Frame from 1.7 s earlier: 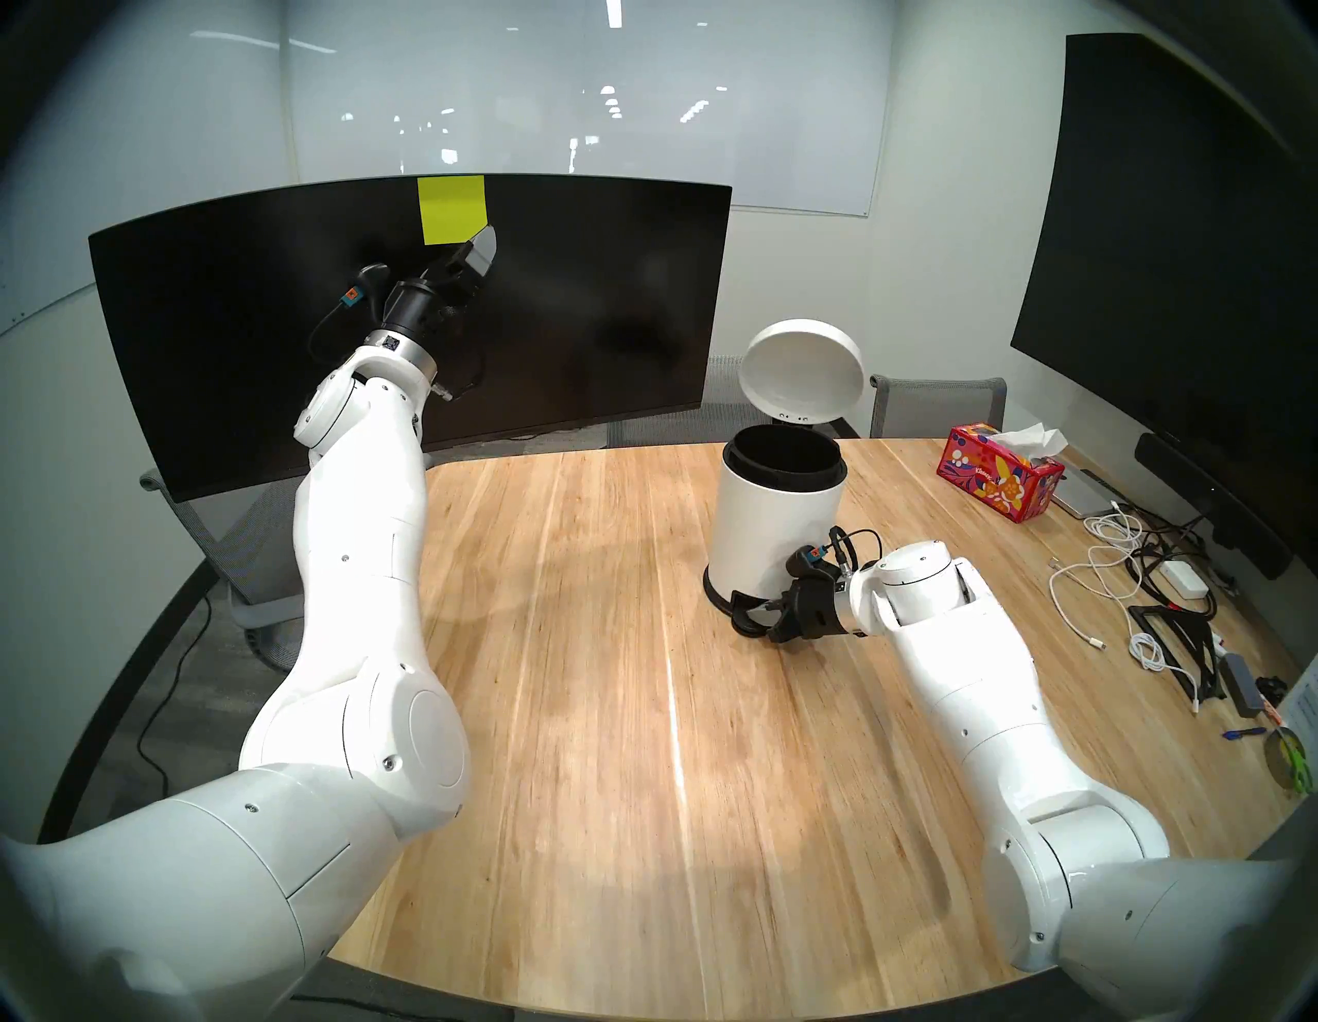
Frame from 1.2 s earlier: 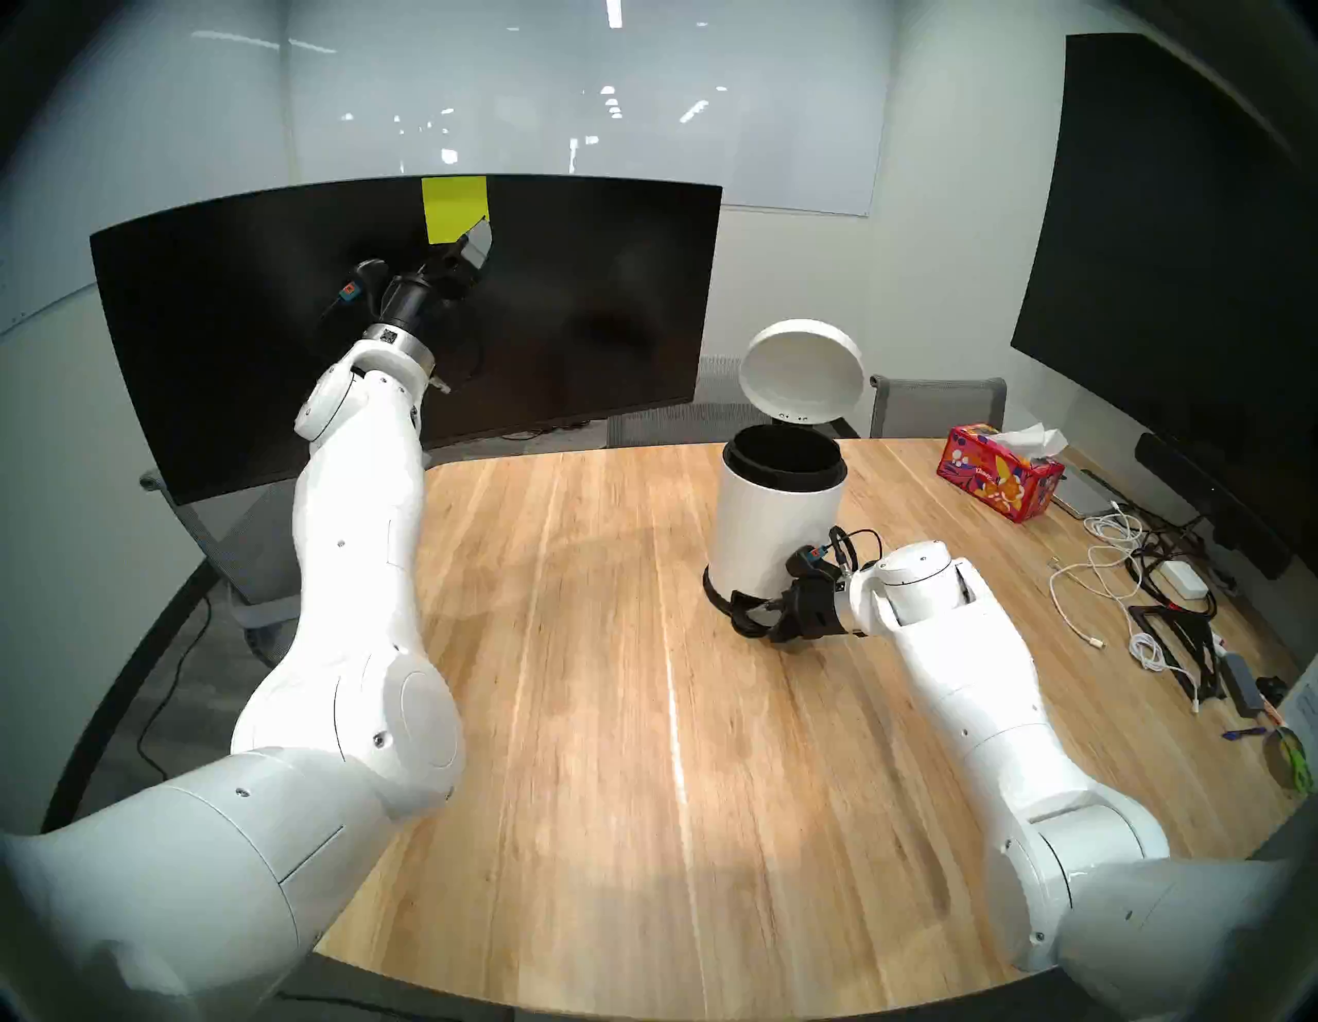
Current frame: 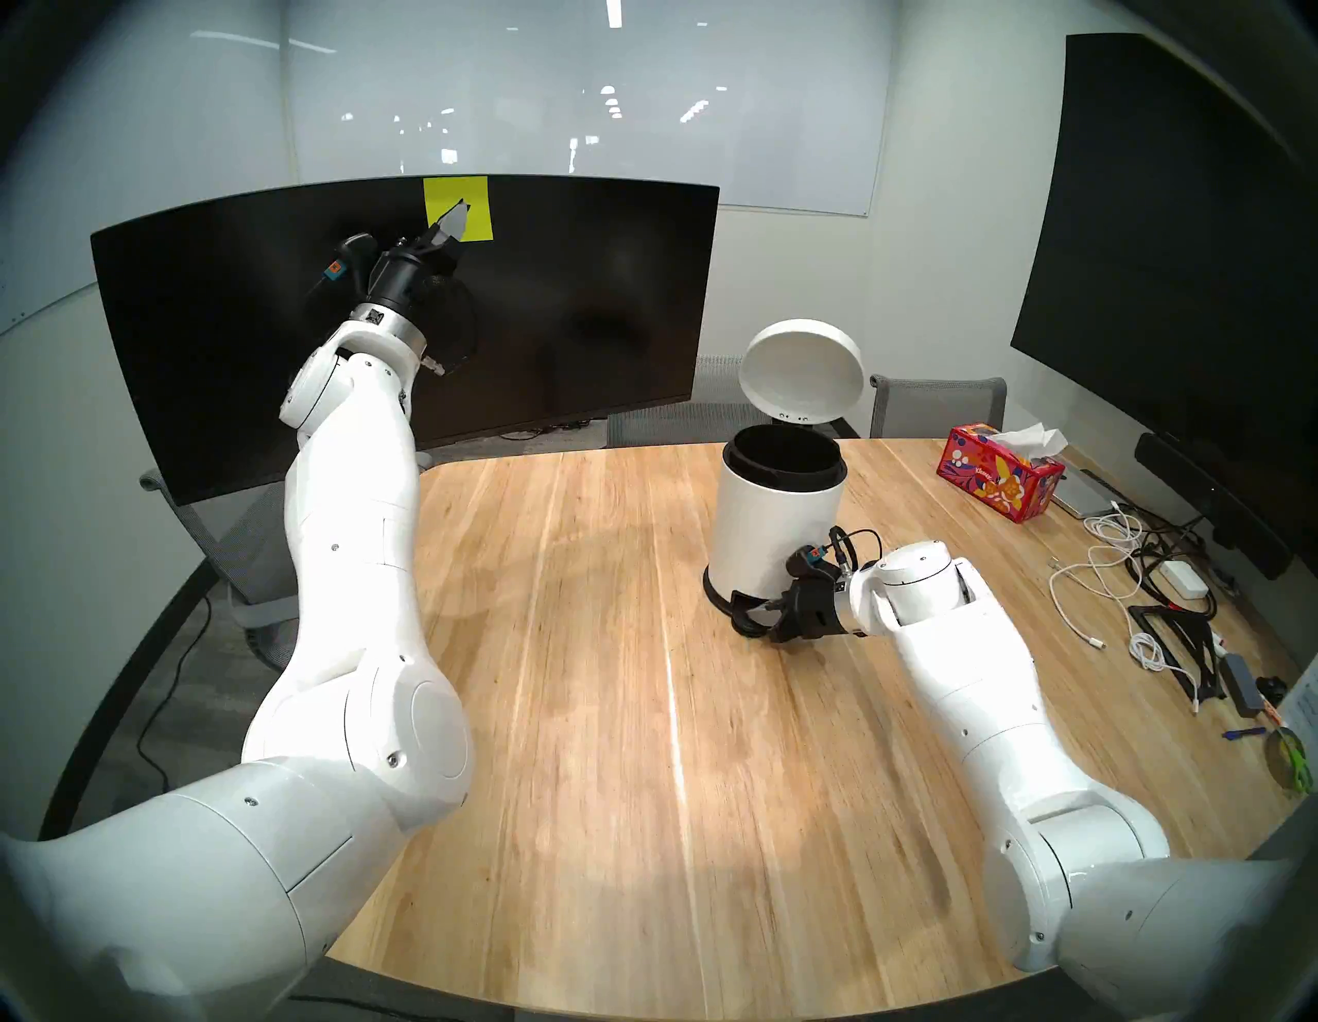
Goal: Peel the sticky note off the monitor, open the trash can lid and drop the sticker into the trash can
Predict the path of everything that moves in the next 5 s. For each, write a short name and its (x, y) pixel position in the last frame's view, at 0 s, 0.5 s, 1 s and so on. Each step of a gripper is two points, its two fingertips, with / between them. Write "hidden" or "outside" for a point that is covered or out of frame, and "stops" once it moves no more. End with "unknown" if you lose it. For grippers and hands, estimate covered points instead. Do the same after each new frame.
robot's left gripper: (460, 194)/(461, 193) (442, 210)/(472, 178) (437, 210)/(469, 174) (429, 212)/(465, 177) (427, 204)/(467, 172) (426, 208)/(471, 177) (420, 221)/(462, 190) (428, 246)/(469, 216) (433, 257)/(471, 228) (421, 240)/(456, 210) (430, 238)/(465, 209)

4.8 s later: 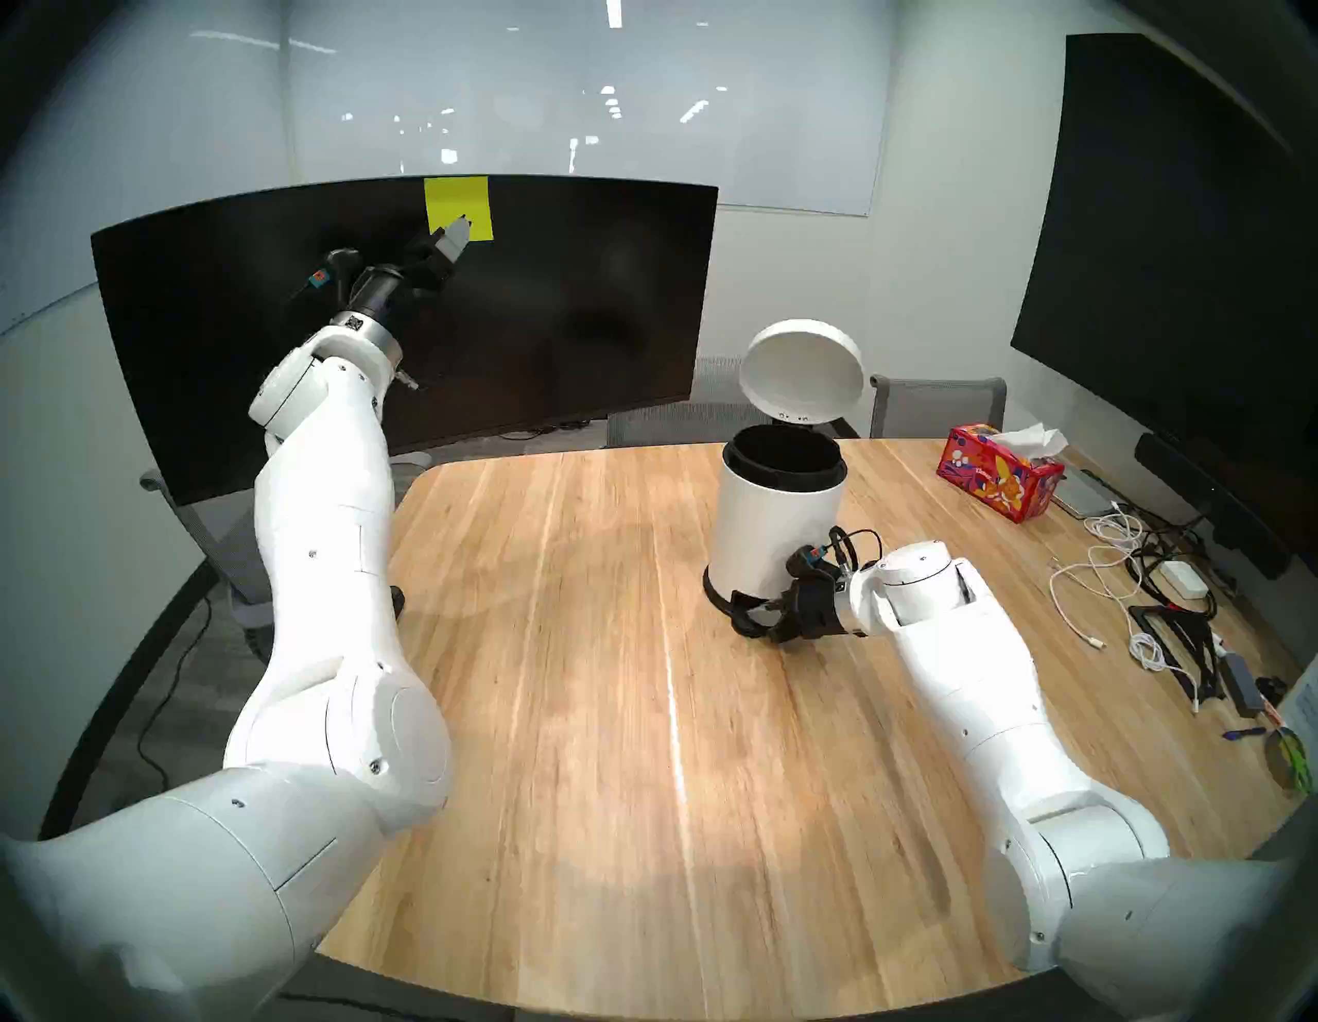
yellow sticky note: (457, 208) (457, 208) (457, 208) (458, 208) (459, 208) (460, 207) (461, 206) (461, 206) (462, 206) (471, 199) (491, 182)
robot's left gripper: (427, 239)/(462, 209) (429, 234)/(463, 204) (425, 229)/(459, 199) (427, 224)/(461, 193) (435, 217)/(464, 191) (438, 215)/(466, 188) (431, 212)/(450, 193) (433, 212)/(444, 201) (440, 215)/(451, 204) (446, 205)/(447, 204) (469, 176)/(470, 175)

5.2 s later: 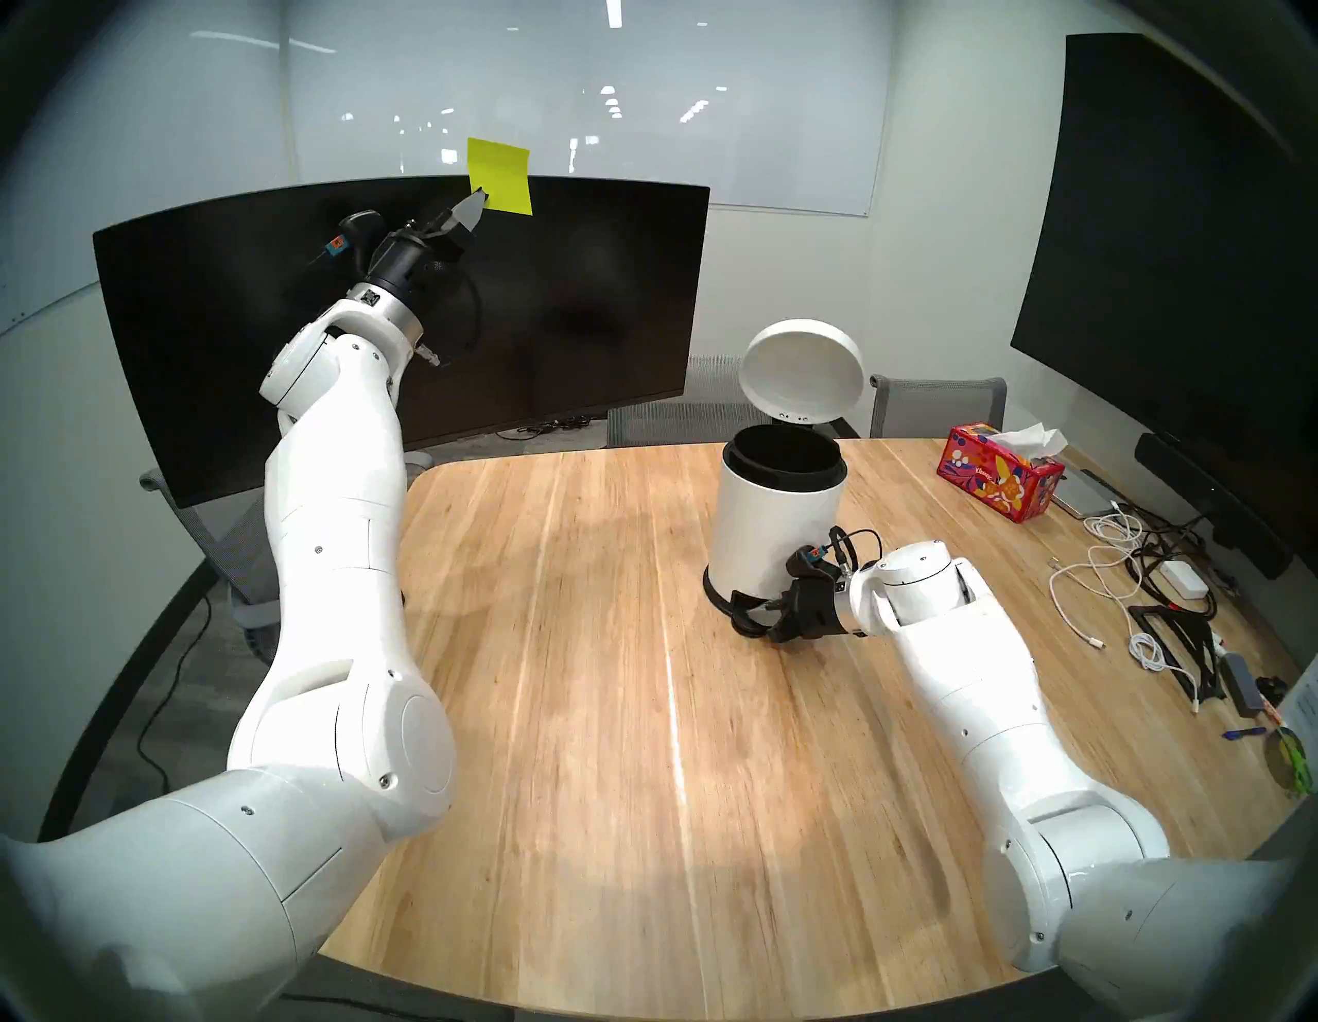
yellow sticky note: (498, 175) (547, 208) (595, 241) (654, 262) (706, 282) (721, 305) (720, 305) (719, 303) (719, 303) (721, 307) (736, 324)
robot's left gripper: (479, 184)/(480, 183) (521, 224)/(523, 223) (574, 245)/(575, 245) (638, 264)/(639, 264) (683, 286)/(684, 286) (698, 307)/(699, 307) (697, 305)/(698, 305) (696, 304)/(697, 304) (696, 304)/(697, 304) (696, 306)/(698, 306) (714, 326)/(715, 326)

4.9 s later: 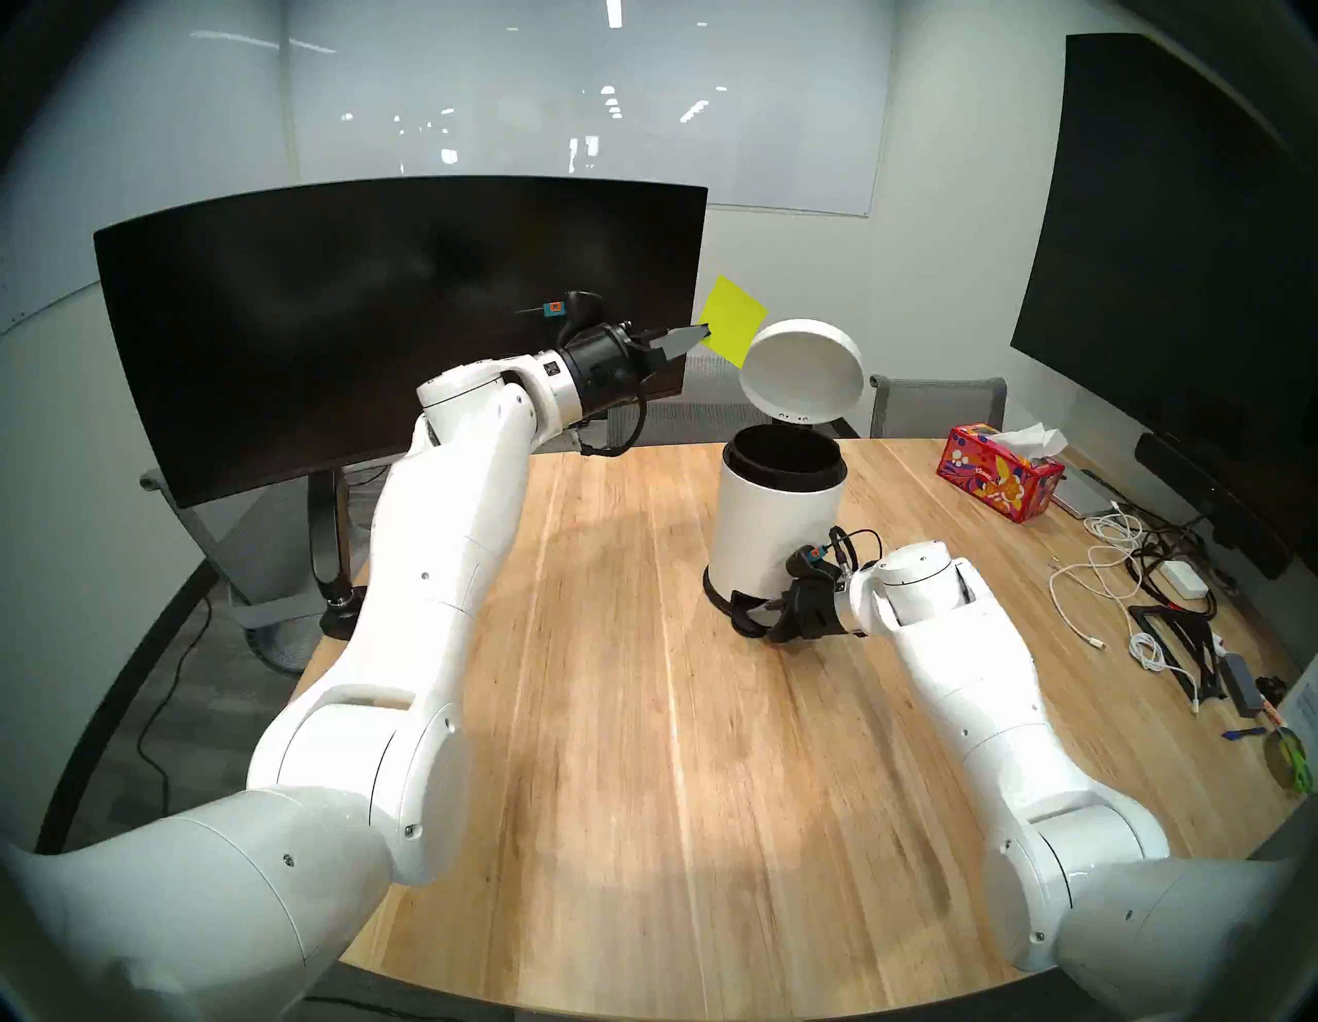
yellow sticky note: (731, 321) (757, 333) (772, 359) (778, 375) (787, 389) (788, 394) (790, 398) (787, 405) (780, 414) (774, 423) (774, 438)
robot's left gripper: (708, 323)/(709, 322) (734, 334)/(736, 334) (748, 358)/(749, 358) (756, 373)/(757, 373) (767, 386)/(769, 386) (773, 389)/(774, 389) (773, 392)/(774, 392) (777, 393)/(779, 393) (775, 392)/(785, 392) (766, 393)/(805, 394) (771, 407)/(809, 409)

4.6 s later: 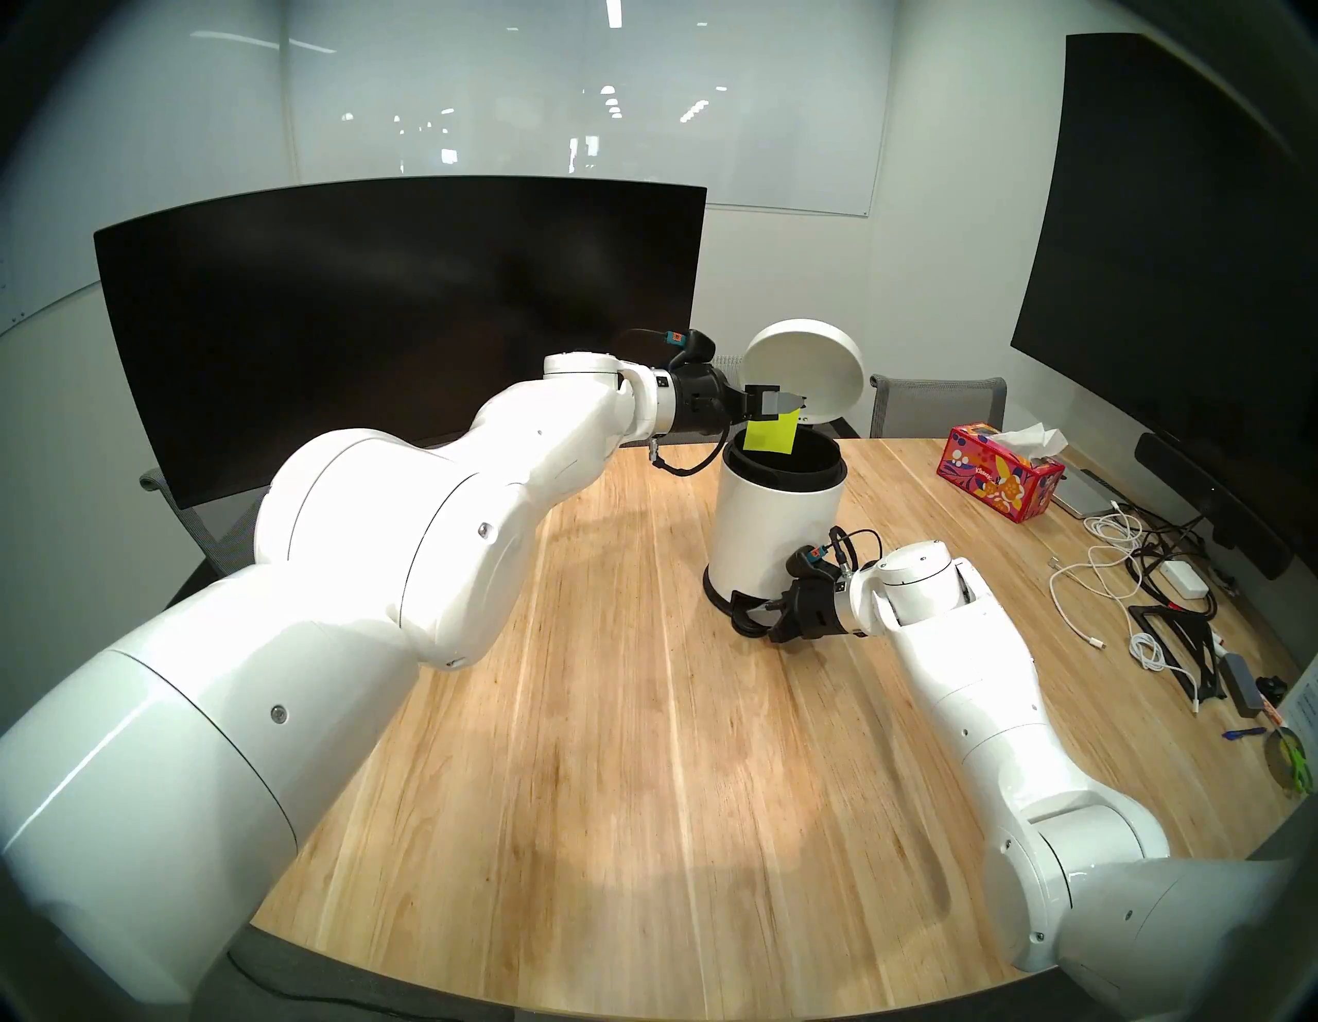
yellow sticky note: (772, 424) (774, 441) (776, 455) (772, 459) (761, 459) (753, 462) hidden hidden hidden hidden hidden
robot's left gripper: (767, 395)/(806, 396) (772, 410)/(810, 412) (774, 427)/(812, 431) (768, 430)/(805, 433) (750, 430)/(786, 432) (745, 431)/(780, 432) (734, 436)/(767, 437) (720, 444)/(752, 444) (717, 438)/(745, 436) (702, 423)/(724, 419) (689, 407)/(703, 398)

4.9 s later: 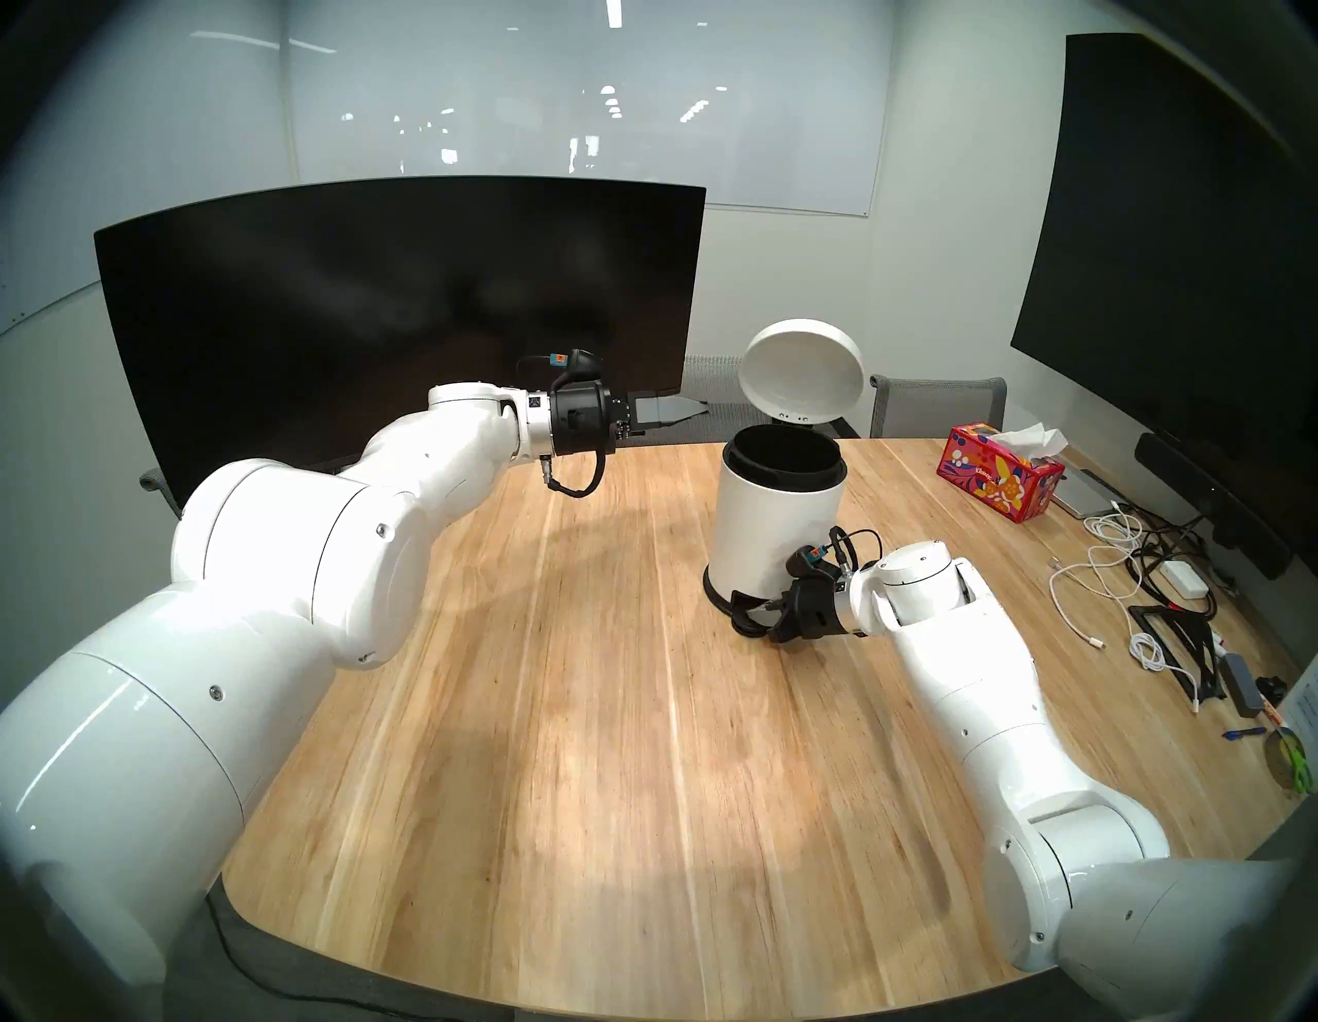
white trash can lid: (801, 371) (801, 371) (801, 371) (801, 371) (801, 371) (801, 371) (801, 371) (799, 377) (796, 392) (794, 400) (792, 411)
robot's left gripper: (692, 410)/(708, 402) (674, 399)/(686, 390) (661, 373)/(670, 363) (657, 364)/(663, 355) stops
robot's right gripper: (750, 614)/(749, 615) (750, 614)/(749, 615) (750, 614)/(749, 615) (750, 614)/(749, 615) (750, 614)/(749, 615) (750, 614)/(749, 615) (750, 614)/(749, 615) (763, 620)/(762, 621) (773, 616)/(772, 617) (802, 609)/(801, 610) (848, 588)/(847, 589)

